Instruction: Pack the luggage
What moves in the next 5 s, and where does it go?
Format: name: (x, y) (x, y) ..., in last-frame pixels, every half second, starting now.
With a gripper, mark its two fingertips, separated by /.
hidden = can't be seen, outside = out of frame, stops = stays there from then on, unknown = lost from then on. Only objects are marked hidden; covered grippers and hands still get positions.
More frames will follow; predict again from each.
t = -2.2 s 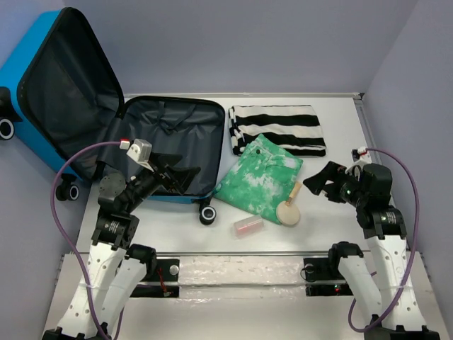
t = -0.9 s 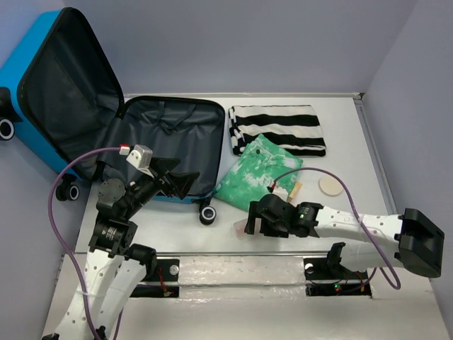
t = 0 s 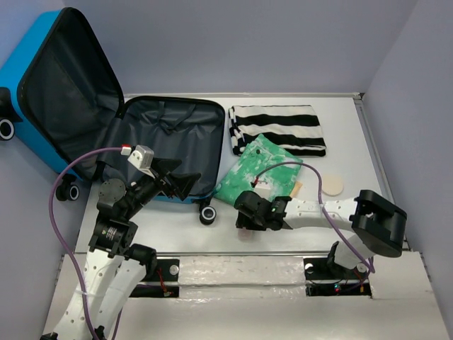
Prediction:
clear pinkish bottle: (246, 227) (217, 182) (157, 140) (133, 147) (140, 150) stops
slim beige tube: (294, 193) (294, 193) (294, 193) (294, 194) (294, 195) (275, 177) (177, 147) (132, 177) hidden hidden hidden
round beige compact: hidden hidden (288, 213) (288, 213) (288, 213) (288, 213) (288, 213) (288, 213) (288, 213) (289, 210) (236, 172)
robot's left gripper: (182, 160)/(200, 172) (181, 159)/(199, 171) (172, 157)/(192, 167) (173, 158)/(193, 168) (174, 158)/(194, 168) (174, 158)/(194, 168) (173, 157)/(193, 166) (174, 158)/(194, 167) (175, 158)/(194, 168) stops
robot's right gripper: (238, 222)/(250, 224) (220, 189)/(233, 188) (236, 159)/(251, 160) (293, 186)/(302, 189) (291, 197)/(298, 200) (293, 181)/(296, 182) (204, 148)/(221, 146) (291, 202)/(302, 206) (294, 212)/(300, 216) (296, 214)/(297, 214) (272, 166)/(272, 166)

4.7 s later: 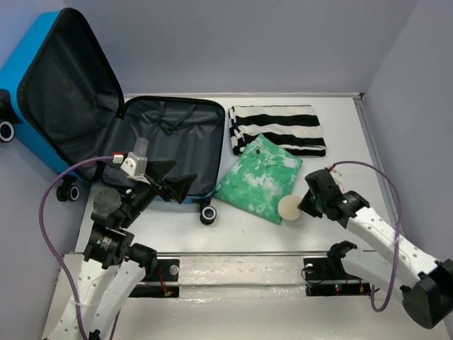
round beige compact: (290, 208) (199, 147) (166, 179) (164, 175) stops
round beige compact: (331, 185) (331, 185) (331, 185) (331, 185) (330, 184) (265, 153) (154, 160) (140, 175) (137, 178) hidden (137, 178)
green tie-dye garment: (260, 180) (260, 180) (260, 180) (260, 180) (260, 180) (260, 180) (260, 180) (260, 180) (259, 179) (282, 186) (291, 188)
robot's left gripper: (176, 160)/(196, 172) (173, 160)/(193, 170) (170, 163)/(191, 173) (171, 168)/(191, 181) (172, 168)/(192, 182) (175, 167)/(196, 178) (173, 165)/(194, 172) (176, 165)/(197, 172) (180, 165)/(200, 172) (193, 166)/(210, 175) (232, 182)/(251, 194)
robot's right gripper: (300, 206)/(300, 206) (215, 140)/(218, 141) (304, 146)/(315, 155) (343, 190)/(352, 201) (340, 190)/(341, 190) (310, 154)/(310, 154) (202, 137)/(220, 139) (280, 164)/(298, 171) (281, 171)/(290, 175) (311, 179)/(313, 181) (321, 174)/(338, 188)

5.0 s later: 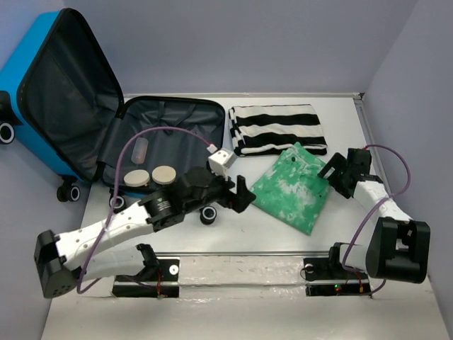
green tie-dye garment: (291, 188) (291, 188) (290, 188) (290, 188) (290, 188) (254, 157) (218, 126) (176, 143) (171, 149) stops
robot's left gripper: (235, 183)/(255, 195) (238, 183)/(259, 191) (247, 187)/(267, 195) (258, 188)/(271, 193) (263, 193)/(265, 193) (261, 182)/(263, 183) (184, 137)/(187, 136) (124, 143)/(148, 133) (178, 133)/(203, 131) (222, 145)/(245, 150) (211, 140)/(235, 144)
robot's right gripper: (321, 175)/(337, 188) (314, 173)/(326, 185) (313, 174)/(323, 184) (315, 178)/(317, 180) (315, 175)/(317, 177) (311, 161)/(313, 162) (241, 113)/(244, 114) (197, 126)/(215, 126) (299, 112)/(300, 112) (292, 146)/(301, 150) (236, 140)/(247, 140)

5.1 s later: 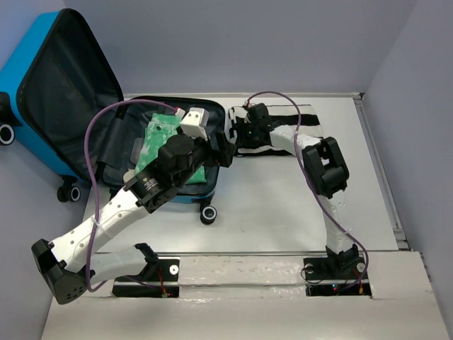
black and white striped garment: (277, 130) (287, 144) (292, 147) (291, 147) (290, 147) (292, 147) (289, 144) (221, 111) (165, 145) stops
robot's left gripper: (210, 141)/(235, 145) (225, 148)/(249, 154) (253, 146)/(276, 152) (252, 144)/(274, 149) (250, 154)/(269, 159) (262, 162)/(262, 162) (267, 136)/(267, 136) (186, 103)/(186, 103) (114, 147)/(134, 134) (92, 127)/(119, 111) (54, 174)/(78, 153)
robot's right gripper: (237, 144)/(243, 144) (286, 172)/(292, 173) (311, 147)/(329, 159) (319, 134)/(332, 149) (310, 128)/(318, 139) (307, 136)/(308, 137) (309, 118)/(309, 119) (251, 87)/(251, 88) (186, 138)/(201, 141) (199, 115)/(219, 114) (228, 150)/(231, 150)

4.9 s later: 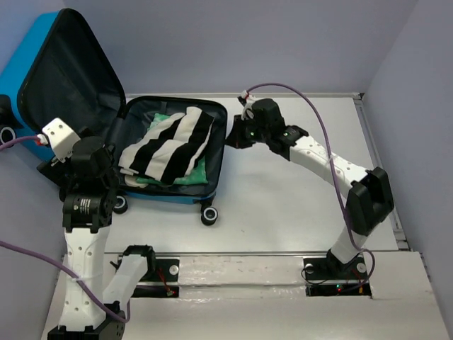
blue suitcase with fish print: (113, 120) (113, 120) (113, 119) (132, 125) (154, 137) (178, 144) (192, 144) (198, 144) (206, 144) (216, 149) (218, 150)
robot's left gripper: (61, 168)/(86, 146) (42, 161)/(61, 144) (49, 141)/(49, 141) (105, 144)/(105, 144) (171, 148)/(201, 152) (146, 125)/(177, 120) (101, 127)/(121, 110) (109, 170)/(123, 152) (132, 178)/(146, 162) (148, 180)/(167, 166) (133, 105)/(155, 90)
robot's right gripper: (225, 141)/(225, 141) (223, 158)/(235, 154) (214, 153)/(219, 153) (216, 147)/(218, 147) (215, 146)/(218, 146) (231, 149)/(234, 149) (269, 132)/(281, 135) (272, 130)/(272, 130) (251, 127)/(252, 127) (257, 98)/(274, 102) (296, 105)/(296, 105)

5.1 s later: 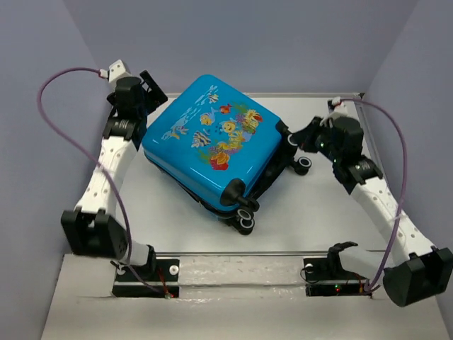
blue suitcase with fish print: (218, 150) (218, 150) (217, 149) (224, 140) (235, 136) (243, 137) (243, 137) (243, 137) (247, 138) (260, 144) (263, 145)
robot's left gripper: (137, 104)/(158, 91) (144, 103)/(162, 92) (148, 127)/(162, 113) (159, 142)/(177, 131) (201, 170)/(221, 163) (233, 146)/(257, 145) (159, 124)/(181, 114) (167, 117)/(185, 107) (174, 143)/(189, 130) (186, 163)/(204, 153) (178, 79)/(197, 68)
robot's right gripper: (293, 132)/(293, 132) (285, 178)/(285, 178) (279, 167)/(279, 167) (273, 127)/(275, 127) (267, 90)/(280, 94) (262, 96)/(277, 95) (280, 135)/(291, 136) (293, 141)/(311, 148) (290, 128)/(303, 136) (300, 120)/(315, 127) (299, 119)/(315, 126)

